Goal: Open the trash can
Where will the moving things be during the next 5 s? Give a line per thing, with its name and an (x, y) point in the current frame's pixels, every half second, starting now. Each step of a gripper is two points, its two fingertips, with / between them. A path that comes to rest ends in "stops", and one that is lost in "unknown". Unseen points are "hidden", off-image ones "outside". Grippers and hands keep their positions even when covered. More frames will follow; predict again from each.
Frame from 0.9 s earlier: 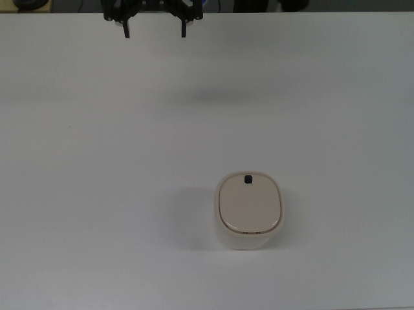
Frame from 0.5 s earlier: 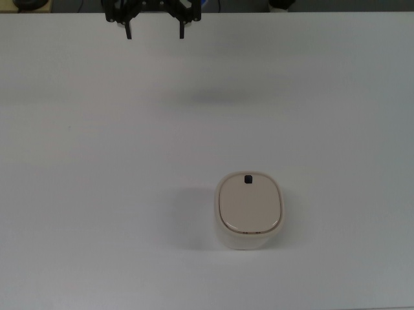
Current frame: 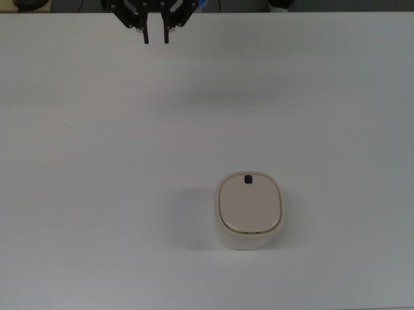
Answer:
beige trash can lid: (250, 203) (250, 203) (250, 203) (250, 203) (250, 203) (250, 203) (250, 203) (251, 202) (255, 217) stops
gripper: (148, 42)/(168, 41) (161, 51)/(161, 51) (194, 109)/(195, 108) (237, 154)/(237, 154) (246, 183)/(247, 183) (254, 188)/(254, 188) (254, 188)/(254, 188) (247, 179)/(247, 179) (228, 121)/(228, 121) (176, 60)/(177, 59) (151, 49)/(172, 47)

